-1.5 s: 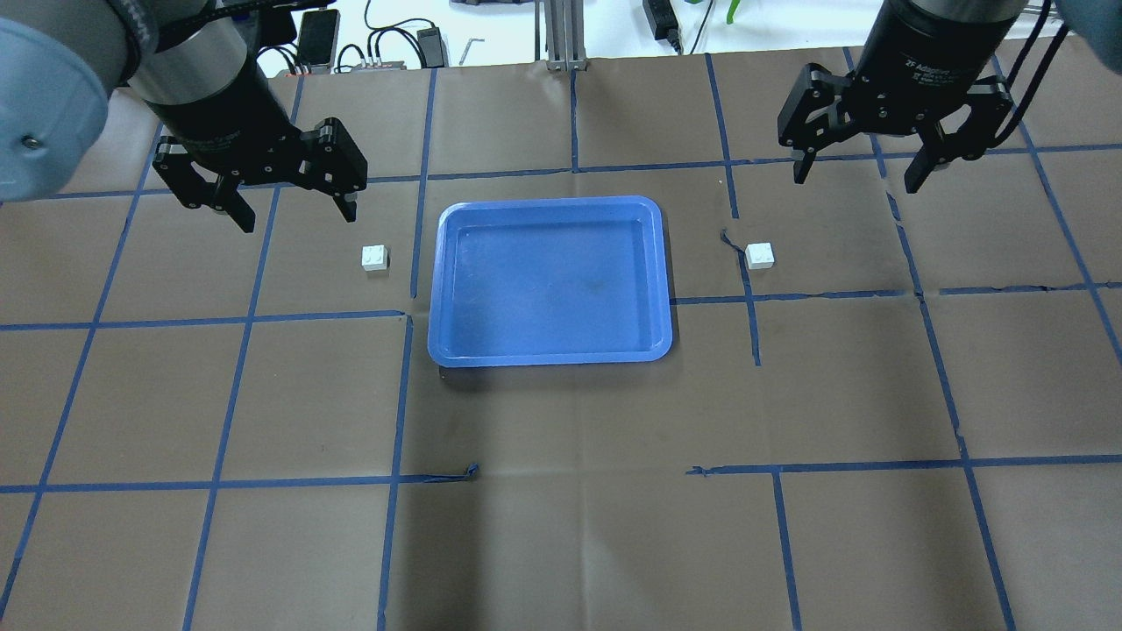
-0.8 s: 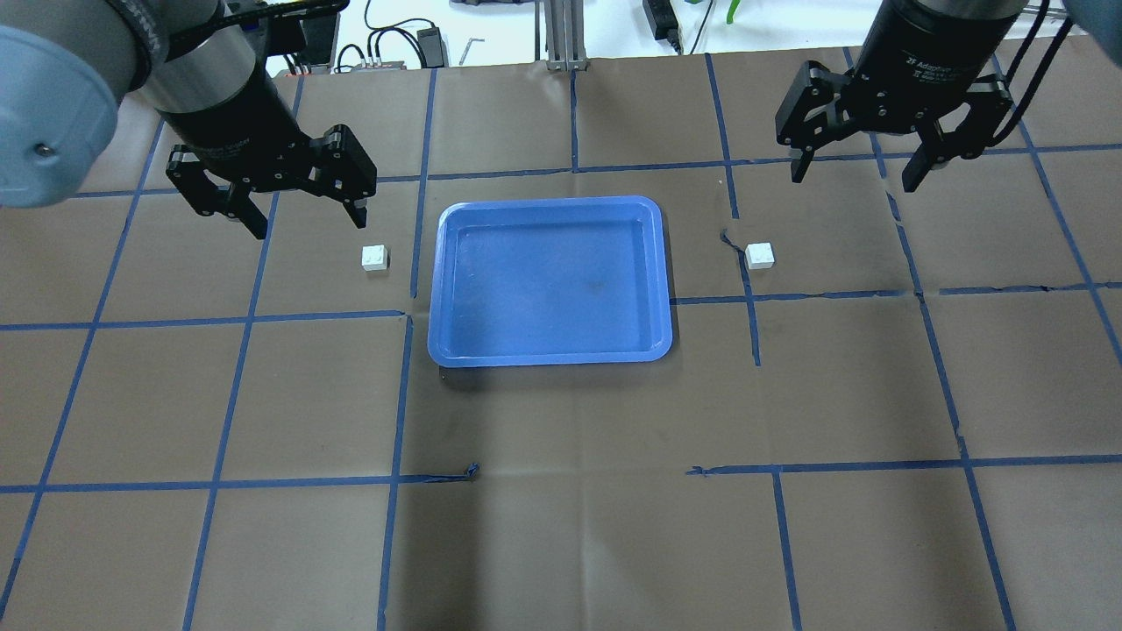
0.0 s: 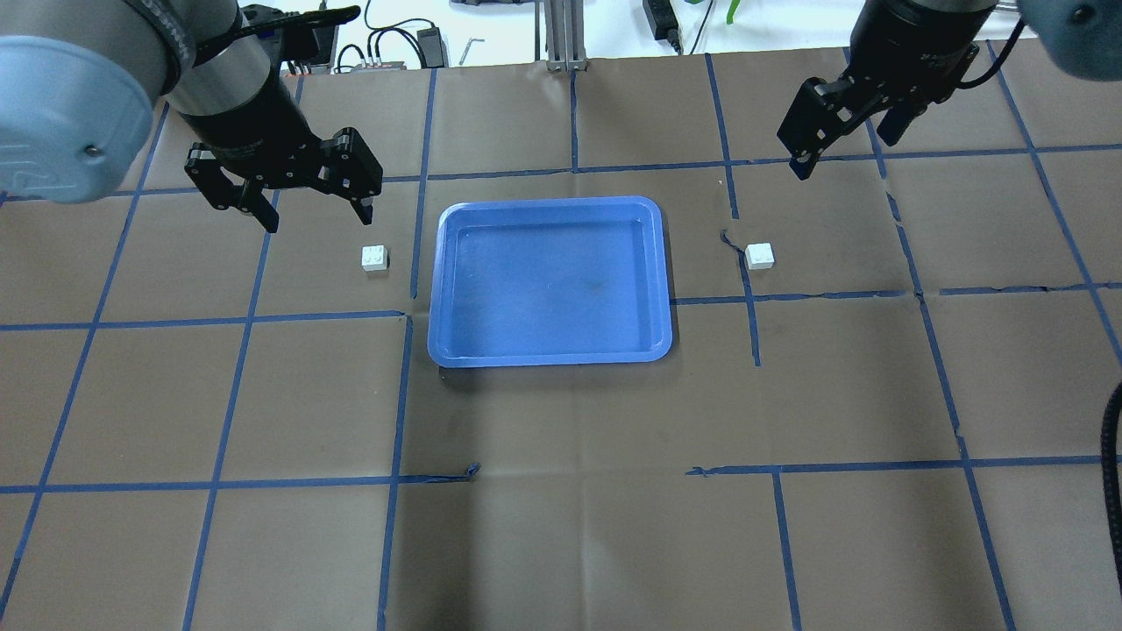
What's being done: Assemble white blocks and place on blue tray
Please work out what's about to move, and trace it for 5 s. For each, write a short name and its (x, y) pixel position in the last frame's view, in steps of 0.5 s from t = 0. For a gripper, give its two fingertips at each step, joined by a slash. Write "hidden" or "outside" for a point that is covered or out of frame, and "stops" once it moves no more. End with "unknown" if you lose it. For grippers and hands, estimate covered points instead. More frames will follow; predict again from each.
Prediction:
white block: (375, 259) (375, 259) (375, 259) (375, 259) (375, 259) (375, 259) (370, 256) (381, 241) (449, 248) (522, 274) (535, 278)
robot's left gripper: (281, 224)/(365, 216) (318, 230)/(388, 224) (334, 254)/(396, 247) (346, 266)/(404, 259) (345, 265)/(400, 258) (347, 266)/(396, 259) (363, 264)/(384, 261) (367, 247)/(389, 245) (444, 253)/(467, 253) (515, 287)/(538, 290) (523, 286)/(538, 302)
robot's right gripper: (800, 171)/(879, 140) (816, 162)/(850, 101) (859, 146)/(855, 81) (847, 153)/(833, 94) (808, 203)/(792, 149) (784, 254)/(767, 202) (777, 278)/(759, 227) (776, 284)/(757, 235) (770, 281)/(755, 242) (765, 265)/(758, 246) (782, 234)/(778, 214)

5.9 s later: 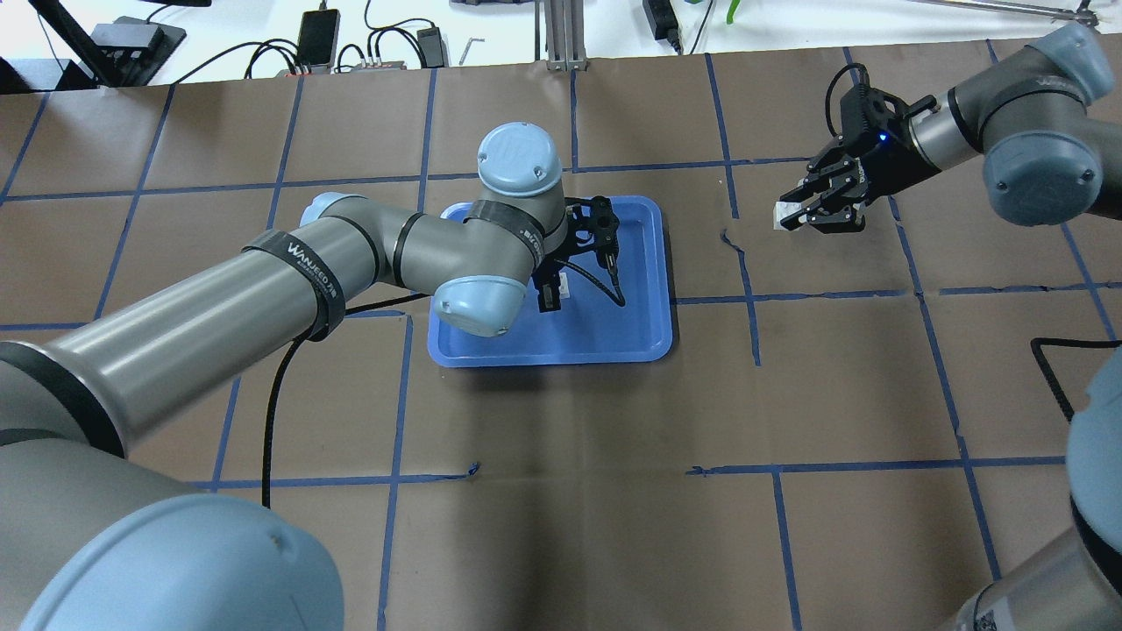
white block: (787, 216) (785, 218) (785, 219) (763, 222) (729, 227) (694, 231) (614, 245) (580, 270) (572, 283) stops
robot's left gripper: (548, 278)/(551, 299) (539, 277)/(542, 298) (533, 280)/(537, 304) (526, 252)/(534, 306) (469, 214)/(483, 271) (359, 190)/(388, 250) (259, 188)/(317, 239) (185, 194)/(270, 222) (199, 202)/(295, 200) (249, 201)/(345, 197) (248, 205)/(346, 202)
robot's right gripper: (785, 223)/(784, 203) (783, 226)/(783, 206) (783, 227)/(783, 207) (782, 227)/(782, 207) (766, 229)/(765, 209) (692, 242)/(690, 221) (612, 254)/(612, 233) (575, 278)/(576, 258) (568, 294)/(568, 274) stops

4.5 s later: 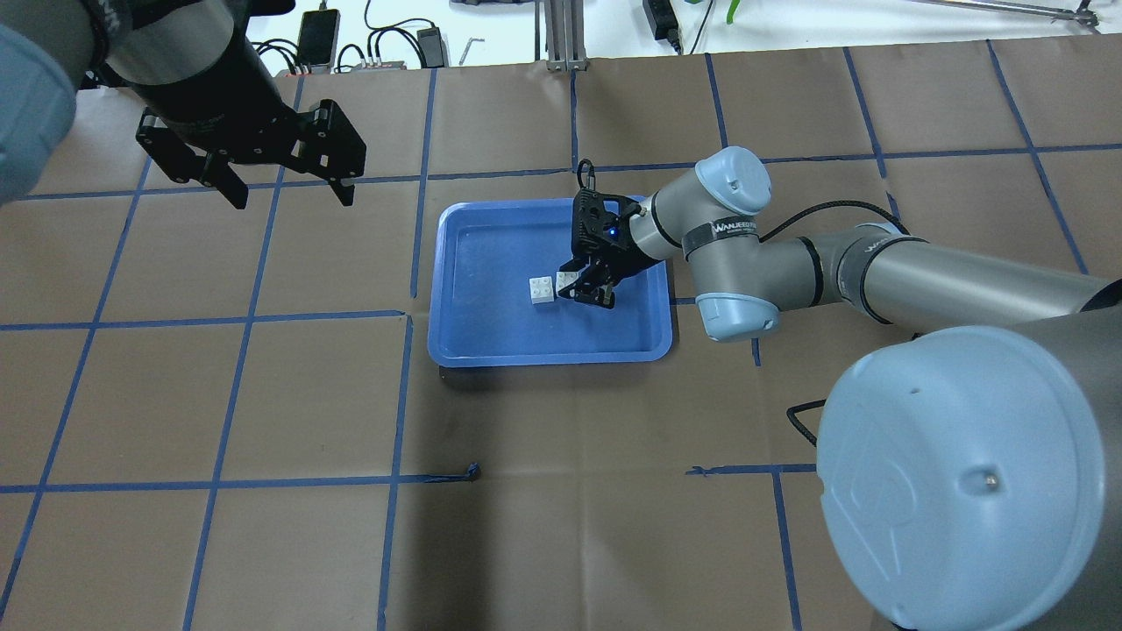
robot's right gripper: (564, 293)/(566, 273) (563, 291)/(565, 271) (563, 289)/(564, 269) (557, 294)/(558, 274) (556, 295)/(557, 275) (556, 296)/(558, 276) (556, 298)/(558, 278) (556, 300)/(558, 280) (557, 302)/(559, 278) (556, 303)/(559, 274) (558, 292)/(568, 240)

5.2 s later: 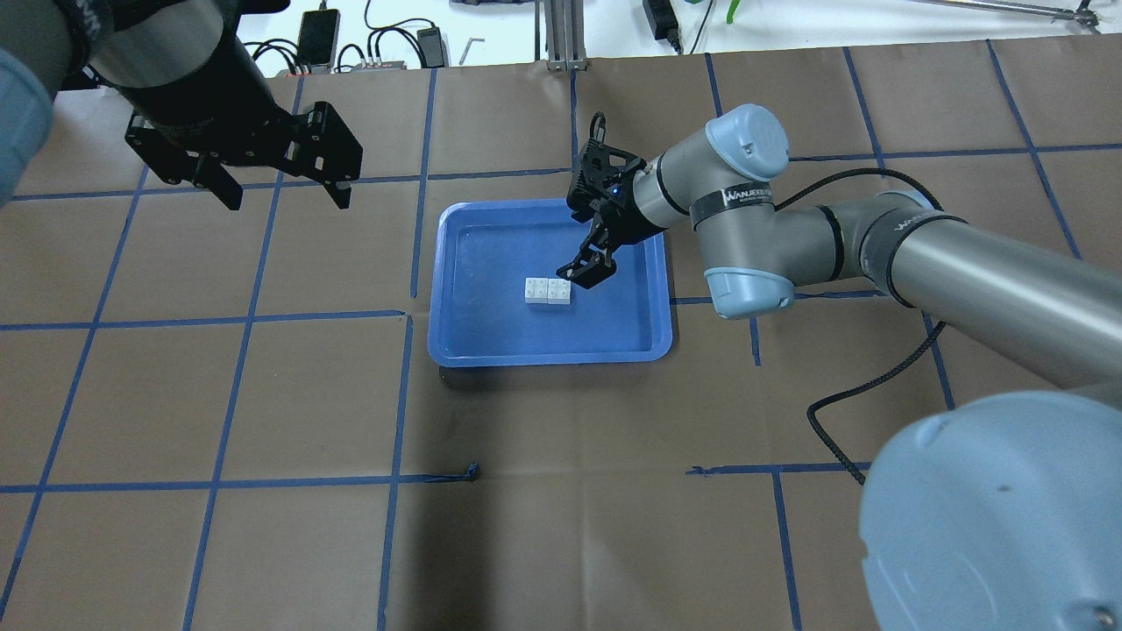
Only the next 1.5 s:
robot's right gripper: (565, 273)/(579, 221) (630, 253)/(657, 208) (701, 254)/(749, 223) (765, 230)/(839, 218)

